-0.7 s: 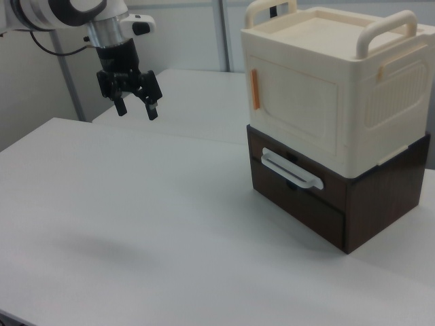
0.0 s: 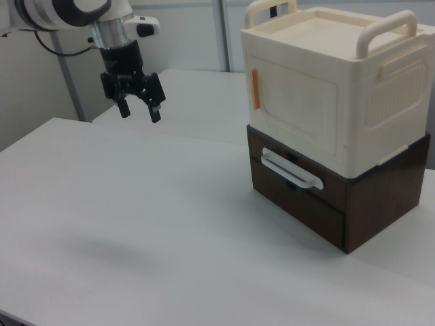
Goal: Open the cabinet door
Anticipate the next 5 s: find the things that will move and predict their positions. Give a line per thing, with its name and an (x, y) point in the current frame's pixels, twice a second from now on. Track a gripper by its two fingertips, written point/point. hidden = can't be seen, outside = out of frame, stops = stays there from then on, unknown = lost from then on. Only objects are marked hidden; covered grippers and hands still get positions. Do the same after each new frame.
cream cabinet door: (292, 106) (292, 106) (292, 106) (292, 106) (292, 106) (291, 107) (288, 108) (285, 109) (283, 110) (280, 112) (277, 116)
gripper: (156, 121)/(128, 117) (183, 106)/(157, 101) (234, 88)/(209, 81) (259, 87)/(234, 79) (266, 84)/(246, 77) (261, 84)/(252, 81) (255, 85)/(250, 84) (228, 111)/(220, 110) (197, 97)/(170, 92) (212, 47)/(184, 45) (238, 48)/(210, 45)

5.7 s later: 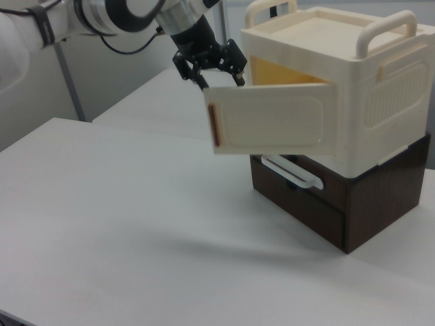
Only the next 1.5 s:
cream cabinet door: (272, 120) (280, 138) (290, 148) (301, 152)
gripper: (241, 86)/(208, 91) (236, 92)/(201, 98) (220, 113)/(188, 112) (177, 116)/(147, 113)

